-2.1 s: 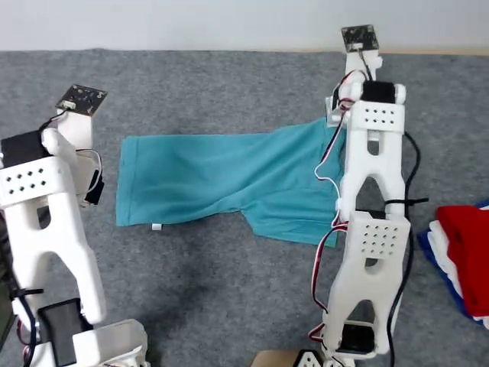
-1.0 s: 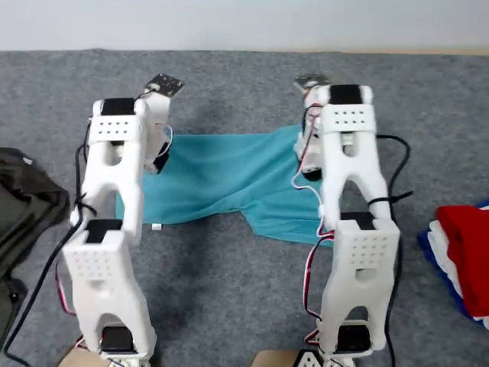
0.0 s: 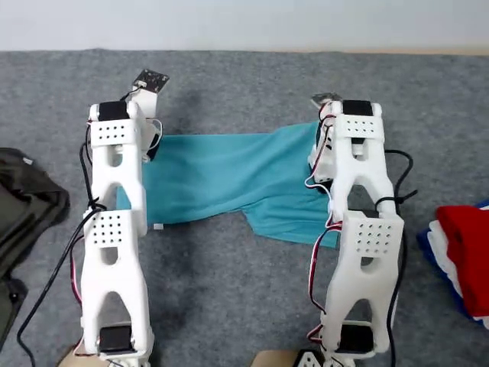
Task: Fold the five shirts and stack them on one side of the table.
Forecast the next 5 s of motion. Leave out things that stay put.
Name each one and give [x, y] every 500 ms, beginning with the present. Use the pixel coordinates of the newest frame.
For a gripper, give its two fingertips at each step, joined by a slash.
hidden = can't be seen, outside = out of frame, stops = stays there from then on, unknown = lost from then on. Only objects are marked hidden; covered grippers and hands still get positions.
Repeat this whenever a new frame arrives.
left gripper: [151, 167]/[142, 164] [156, 167]/[143, 165] [160, 168]/[144, 165] [156, 152]/[142, 150] [161, 139]/[146, 136] [160, 149]/[145, 146] [143, 153]/[130, 152] [140, 155]/[127, 154] [165, 158]/[152, 155] [197, 161]/[182, 157] [274, 199]/[264, 192]
right gripper: [322, 193]/[333, 190] [323, 194]/[334, 192] [324, 196]/[335, 194] [321, 180]/[332, 178] [320, 186]/[331, 183] [323, 225]/[334, 222] [320, 235]/[332, 232] [319, 234]/[330, 231] [335, 220]/[347, 217] [356, 203]/[369, 200] [453, 265]/[467, 265]

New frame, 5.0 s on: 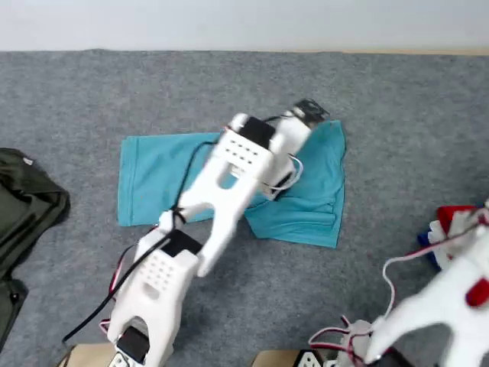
left gripper: [274, 199]/[264, 192] [299, 205]/[290, 198] [304, 212]/[295, 205] [310, 219]/[300, 212] [313, 225]/[304, 219] [311, 228]/[301, 222] [308, 231]/[299, 225] [312, 236]/[304, 230] [319, 242]/[311, 235] [313, 245]/[306, 236] [300, 246]/[294, 235]
right gripper: [453, 265]/[467, 265] [454, 308]/[468, 312] [447, 311]/[462, 315] [440, 314]/[455, 317] [434, 316]/[450, 320] stops

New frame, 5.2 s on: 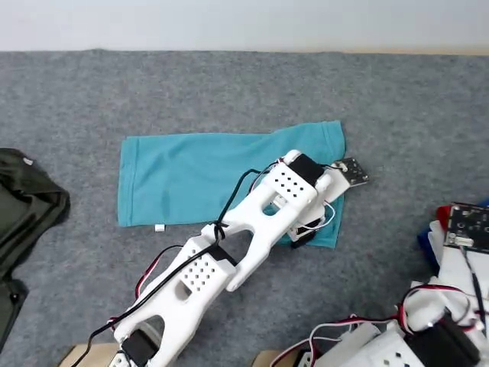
teal shirt: [237, 179] [235, 177] [230, 173] [227, 171] stops
left gripper: [294, 246]/[289, 234] [302, 229]/[295, 224] [280, 199]/[272, 195] [281, 186]/[274, 181] [269, 177]/[261, 173] [269, 176]/[261, 172] [258, 179]/[250, 175] [263, 170]/[255, 166] [271, 179]/[263, 175] [241, 141]/[228, 138] [141, 161]/[123, 159]

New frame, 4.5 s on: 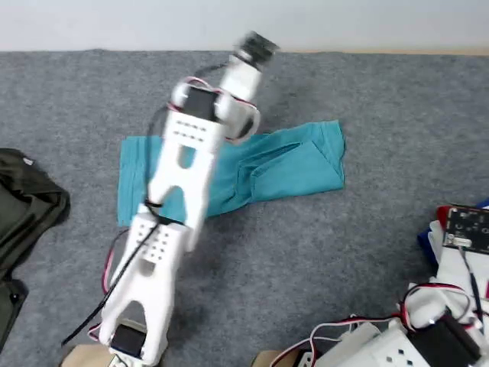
teal shirt: [226, 170] [226, 170] [226, 170] [227, 169] [225, 167] [241, 165] [260, 163] [277, 158] [286, 158] [289, 160] [289, 163]
left gripper: [241, 141]/[228, 138] [141, 161]/[123, 159] [139, 180]/[118, 175] [139, 188]/[119, 183] [135, 178]/[125, 176] [169, 161]/[161, 158] [229, 152]/[221, 149] [273, 153]/[266, 148] [304, 156]/[297, 150] [315, 161]/[306, 153] [293, 149]/[278, 139]

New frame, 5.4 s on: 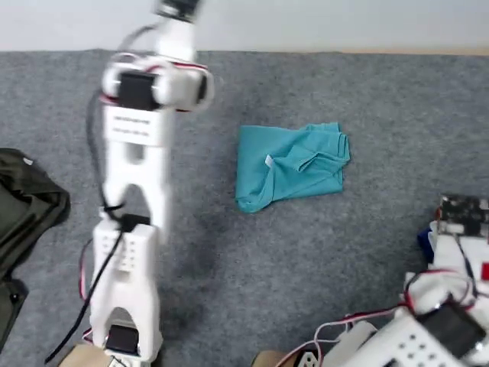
left gripper: [198, 107]/[181, 104] [165, 147]/[148, 146] [133, 187]/[116, 188] [119, 228]/[103, 229] [124, 236]/[108, 236] stops
right gripper: [424, 304]/[441, 307] [395, 250]/[411, 251] [366, 195]/[381, 194] [343, 155]/[358, 154] [326, 148]/[344, 145] [328, 148]/[338, 147] [330, 138]/[339, 136] [327, 129]/[338, 127] [302, 143]/[319, 139] [287, 167]/[303, 163] [313, 170]/[325, 166]

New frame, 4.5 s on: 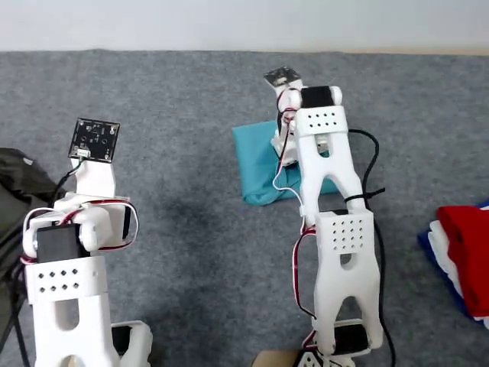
teal shirt: [289, 157] [289, 156] [290, 156] [291, 159] [293, 162] [293, 162] [293, 162] [295, 164] [298, 166] stops
right gripper: [287, 167]/[303, 163] [313, 170]/[325, 166] [334, 171]/[343, 168] [326, 163]/[339, 157] [311, 153]/[329, 145] [293, 157]/[310, 149] [293, 160]/[304, 154] [303, 162]/[312, 157] [313, 165]/[322, 159] [322, 168]/[332, 162] [332, 178]/[342, 171]

